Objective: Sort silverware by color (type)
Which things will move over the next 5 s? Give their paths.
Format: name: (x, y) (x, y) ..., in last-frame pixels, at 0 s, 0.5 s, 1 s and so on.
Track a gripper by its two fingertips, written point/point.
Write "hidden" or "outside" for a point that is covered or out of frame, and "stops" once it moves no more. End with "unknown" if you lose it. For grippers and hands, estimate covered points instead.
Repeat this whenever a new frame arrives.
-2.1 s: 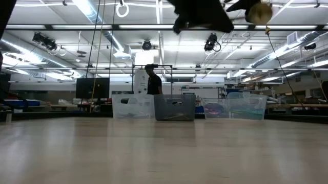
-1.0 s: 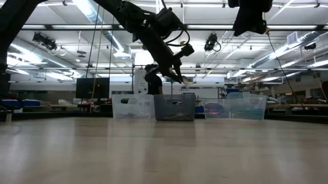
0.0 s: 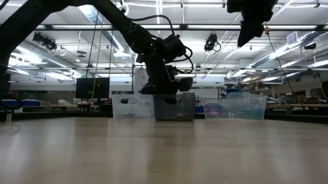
wooden spoon: (177, 98) (180, 99) (180, 109) (177, 116) stops
robot's left gripper: (174, 105)/(175, 105) (178, 100)/(179, 100) (177, 108)/(178, 108) (181, 104)/(188, 104) (188, 87)/(195, 87) (192, 52)/(199, 51) (180, 18)/(186, 15) outside outside outside outside
robot's right gripper: (239, 43)/(239, 47) (241, 44)/(241, 47) (245, 46)/(244, 49) (243, 45)/(243, 48) (241, 44)/(241, 47) (243, 27)/(244, 30) (245, 18)/(245, 22) (251, 10)/(251, 15) (258, 2)/(258, 8) outside outside/(260, 6)

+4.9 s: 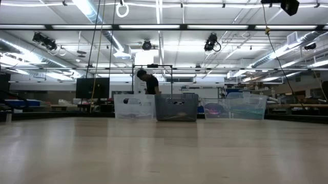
robot's left gripper: outside outside (120, 1)/outside (103, 28)/(103, 17) (98, 35)/(98, 24) (98, 47)/(99, 36) (97, 51)/(99, 41) (90, 62)/(89, 52) (92, 61)/(88, 57) stops
robot's right gripper: outside/(261, 2) (260, 5)/(259, 11) outside/(261, 7) outside outside/(261, 5) (269, 13)/(266, 22) (267, 43)/(265, 51) (268, 46)/(263, 51) stops

